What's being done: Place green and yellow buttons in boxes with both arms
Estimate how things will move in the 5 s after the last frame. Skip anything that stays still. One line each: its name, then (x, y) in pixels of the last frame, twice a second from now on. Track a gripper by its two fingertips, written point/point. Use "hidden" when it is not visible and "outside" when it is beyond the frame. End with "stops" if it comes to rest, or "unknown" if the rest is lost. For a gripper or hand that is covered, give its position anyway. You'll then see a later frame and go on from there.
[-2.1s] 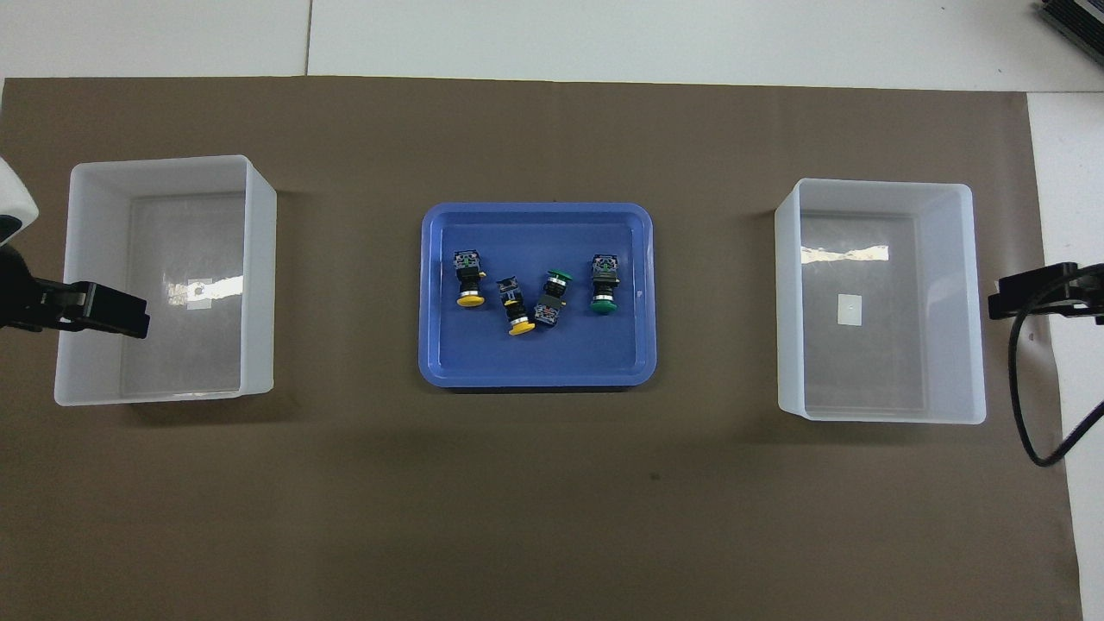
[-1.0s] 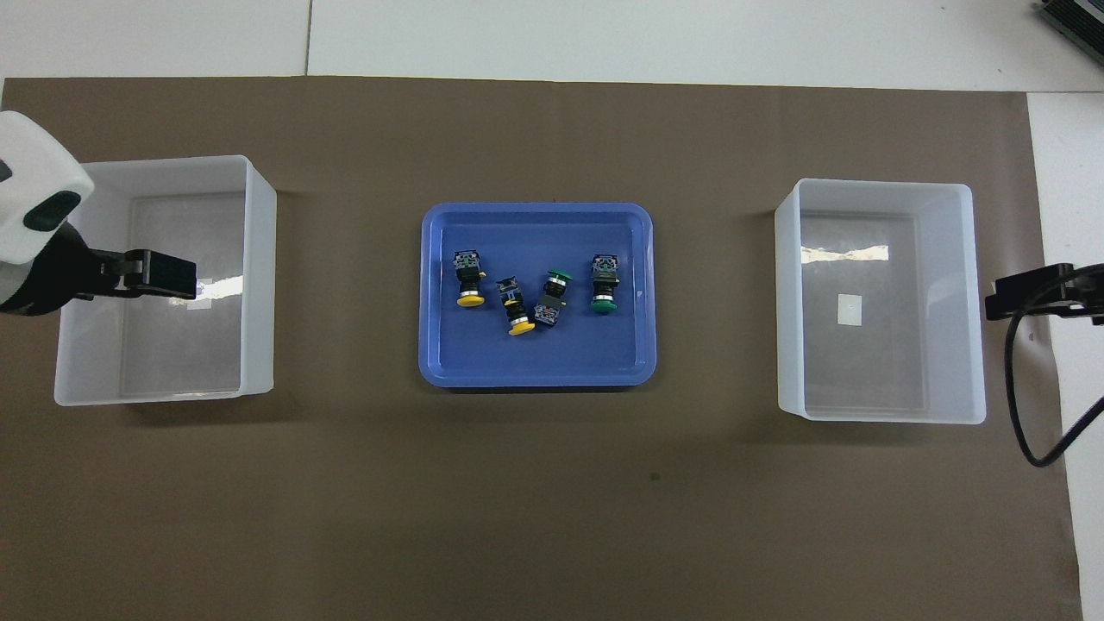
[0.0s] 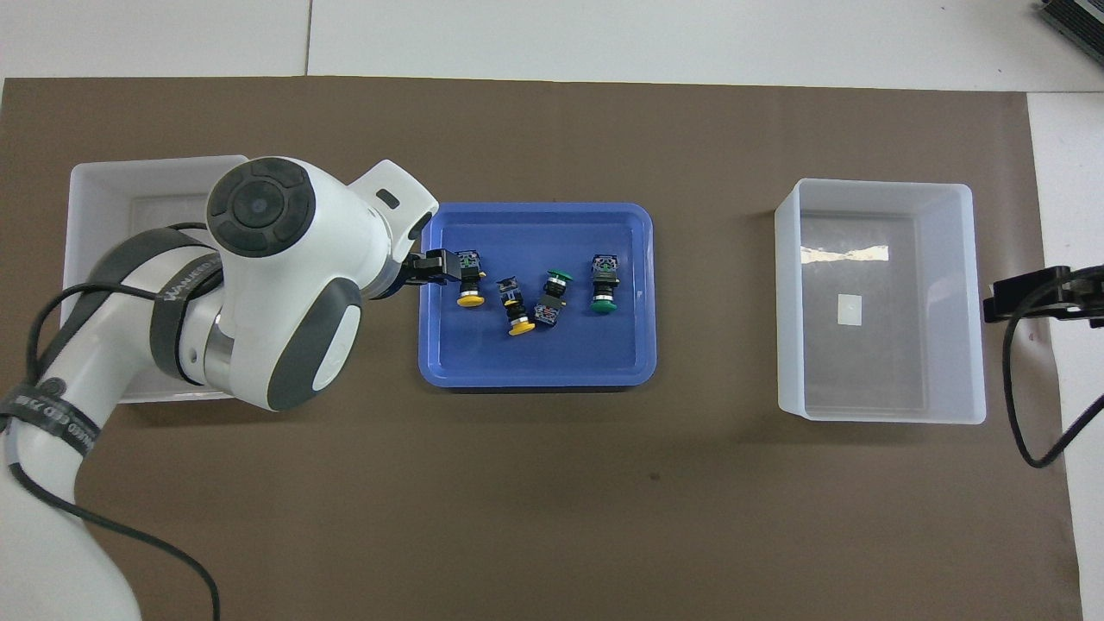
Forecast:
yellow push button: (469, 278) (469, 278) (469, 278) (470, 276) (471, 273) (430, 242) (293, 200) (177, 212) (203, 251) (220, 258) (224, 257)
robot's left gripper: (443, 275)/(374, 280) (499, 284)/(439, 289) (496, 278)/(442, 284) (481, 280)/(462, 282) (481, 279)/(461, 281) (446, 241)/(425, 245) (294, 202)/(271, 206) (171, 212)/(148, 213) (211, 257)/(189, 257) (228, 263)/(208, 264) (231, 254)/(186, 255)
robot's right gripper: (1092, 315)/(992, 311) (1092, 315)/(992, 311) (1092, 315)/(993, 311) (1093, 316)/(994, 311) (1089, 305)/(990, 298) (1024, 279)/(927, 264) (804, 230)/(727, 205) (606, 257)/(547, 232) (579, 280)/(526, 260) (581, 295)/(536, 276) (568, 294)/(547, 285)

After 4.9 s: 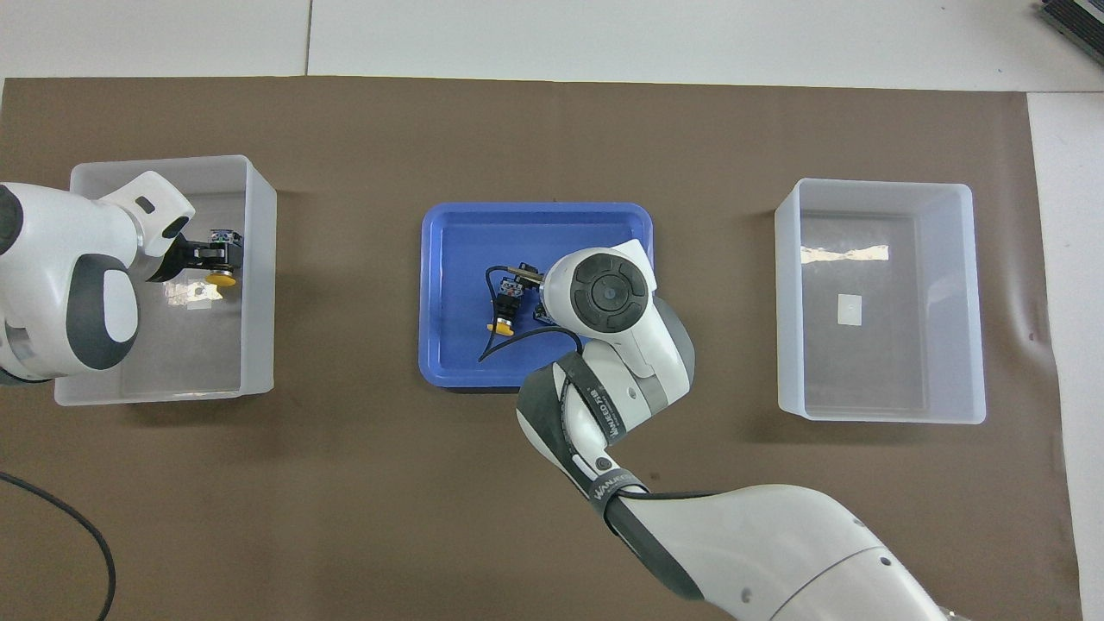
yellow push button: (505, 307) (505, 307) (505, 307) (505, 307) (505, 307) (505, 307) hidden hidden hidden hidden (269, 186)
green push button: (552, 297) (571, 289) (723, 251) (869, 266) (865, 301) (854, 307) stops
robot's left gripper: (233, 258)/(194, 259) (185, 220)/(130, 221) (217, 208)/(161, 208) (381, 218)/(333, 222) (470, 266)/(427, 270) (526, 300)/(484, 303) (535, 317)/(495, 318) (524, 317)/(503, 317) (522, 296)/(501, 296) (420, 205)/(397, 210) (270, 193)/(245, 197)
robot's right gripper: (572, 296)/(545, 285) (577, 284)/(556, 275) (743, 235)/(717, 227) (884, 254)/(860, 254) (874, 295)/(852, 296) (899, 276)/(840, 276) (941, 244)/(867, 237) (1055, 273)/(961, 266) (1072, 286)/(974, 279) (1072, 288)/(975, 281) (1007, 264)/(912, 262)

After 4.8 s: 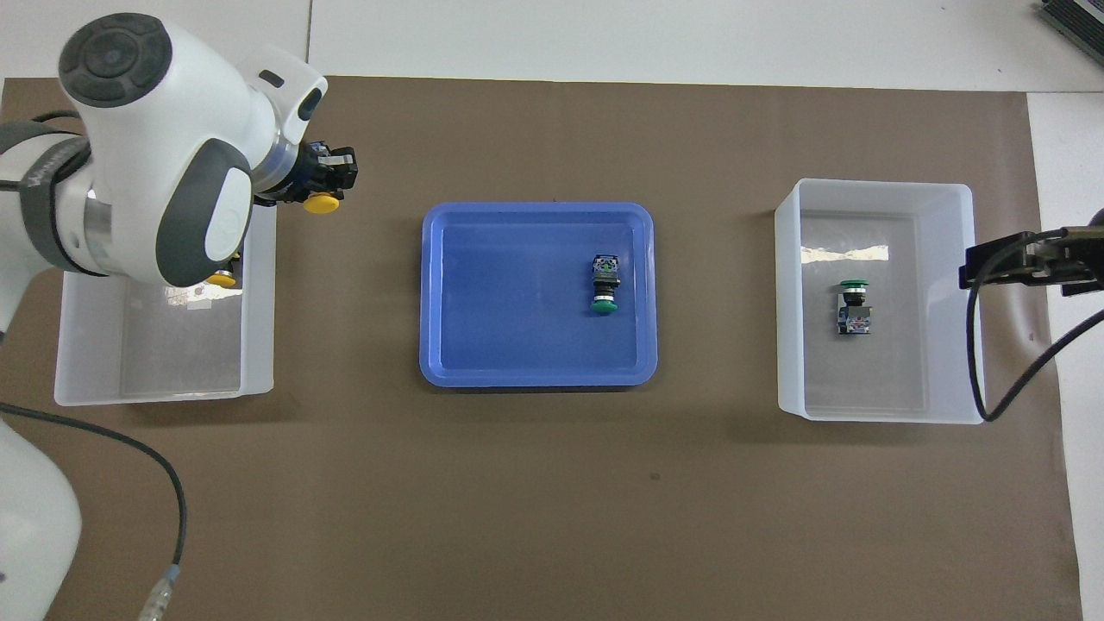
yellow push button: (319, 178) (206, 197) (123, 218) (158, 244) (172, 248) stops
green push button: (604, 283) (604, 283) (604, 283) (604, 283) (604, 283) (607, 280) (669, 263) (824, 245) (891, 279) (887, 296) (883, 298)
robot's left gripper: (337, 190)/(313, 195) (174, 206)/(149, 206) (140, 235)/(116, 234) (173, 258)/(151, 257) (187, 261)/(166, 260) (184, 258)/(160, 257) (147, 218)/(89, 215) (136, 214)/(72, 204) (176, 244)/(106, 238) (136, 271)/(47, 264) (135, 282)/(39, 277)
robot's right gripper: (1063, 284)/(966, 277) (881, 230)/(796, 232) (688, 233)/(620, 234) (626, 260)/(567, 259) (623, 273)/(566, 273) (612, 277)/(586, 276) (661, 262)/(632, 259) (866, 233)/(836, 233) (904, 277)/(877, 280) (920, 278)/(863, 285) (951, 249)/(876, 248)

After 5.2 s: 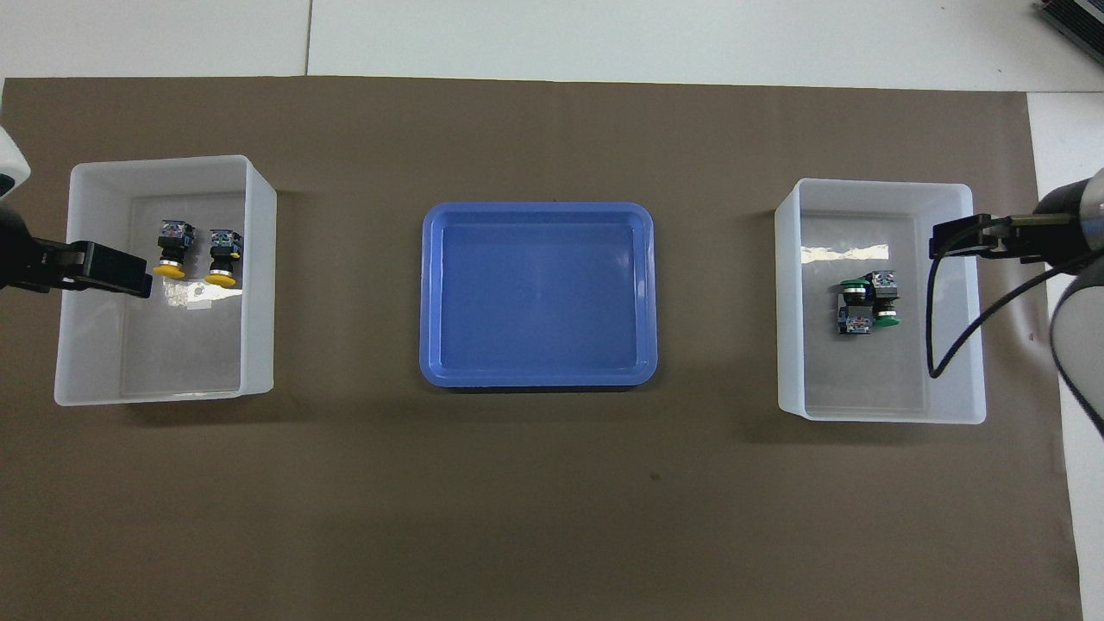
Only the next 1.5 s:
robot's right gripper: (1020, 251)/(934, 248) outside/(1006, 290) (1096, 303)/(998, 297) (1092, 304)/(994, 298)

